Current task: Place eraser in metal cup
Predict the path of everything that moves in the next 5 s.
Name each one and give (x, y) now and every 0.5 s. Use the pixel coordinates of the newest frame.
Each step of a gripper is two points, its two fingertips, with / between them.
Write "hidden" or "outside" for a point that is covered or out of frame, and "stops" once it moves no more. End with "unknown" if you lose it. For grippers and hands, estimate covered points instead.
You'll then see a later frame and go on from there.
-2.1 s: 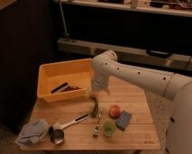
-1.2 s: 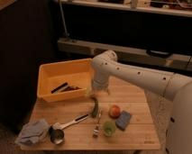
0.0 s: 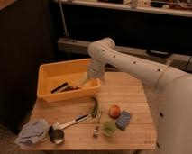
robot's right gripper: (101, 85)/(81, 88) (87, 67)/(66, 68) (78, 68)/(57, 68) (74, 81)/(55, 79) (70, 82)/(52, 80) (72, 80)/(53, 78) (71, 83)/(53, 81) (71, 85)/(54, 84) (73, 86)/(55, 86) (72, 87)/(55, 86) (66, 88)/(55, 87)

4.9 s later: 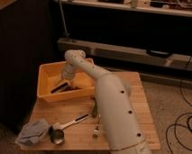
black and white eraser: (60, 88) (55, 89) (55, 89) (58, 87) (67, 85) (76, 87) (76, 90) (76, 95) (73, 101) (69, 106) (64, 110)
orange plastic bin: (68, 80) (68, 80) (67, 80) (67, 80) (67, 80) (67, 80) (67, 80) (67, 80) (67, 80) (66, 81) (65, 82)
green chili pepper: (95, 107) (95, 107) hidden hidden (95, 107) (95, 107) (95, 107) (95, 107) (95, 109) (96, 111) (95, 113)
dark red grapes: (72, 89) (72, 89) (71, 90) (72, 89) (77, 88) (84, 87) (85, 87) hidden hidden hidden hidden
robot's right gripper: (68, 88)/(55, 87) (59, 88)/(56, 88) (56, 88)/(55, 88) (59, 84)/(58, 84) (72, 80)/(71, 80) (83, 83)/(82, 82) (83, 84)/(83, 84) (83, 88)/(82, 88) (82, 93)/(81, 93) (75, 98)/(74, 98) (70, 99)/(69, 100)

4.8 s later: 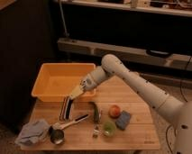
black and white eraser: (66, 108) (62, 113) (60, 113) (61, 109) (63, 105) (65, 101) (67, 97) (71, 96) (75, 96) stops
orange plastic bin: (65, 82) (64, 83) (63, 84) stops
green chili pepper: (96, 112) (94, 114) (93, 115) (93, 116) (93, 116) (93, 117) stops
robot's right gripper: (72, 99)/(71, 100) (68, 101)/(67, 101) (63, 106)/(62, 106) (61, 107)/(61, 108) (66, 99)/(65, 100) (77, 92)/(76, 92) (80, 91)/(73, 93) (83, 86)/(71, 89) (86, 81)/(73, 83) (86, 81)/(72, 84) (81, 86)/(65, 91)

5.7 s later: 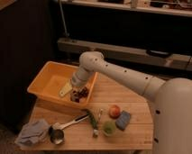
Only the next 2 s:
black and white eraser: (75, 96) (75, 97) (74, 97) (76, 94) (77, 91)
dark red grapes: (83, 93) (83, 93) (83, 94) (85, 93) (87, 91)
robot's right gripper: (77, 92)/(61, 99) (77, 95)/(61, 101) (76, 100)/(68, 102) (74, 99)/(73, 99) (78, 95)/(77, 95)

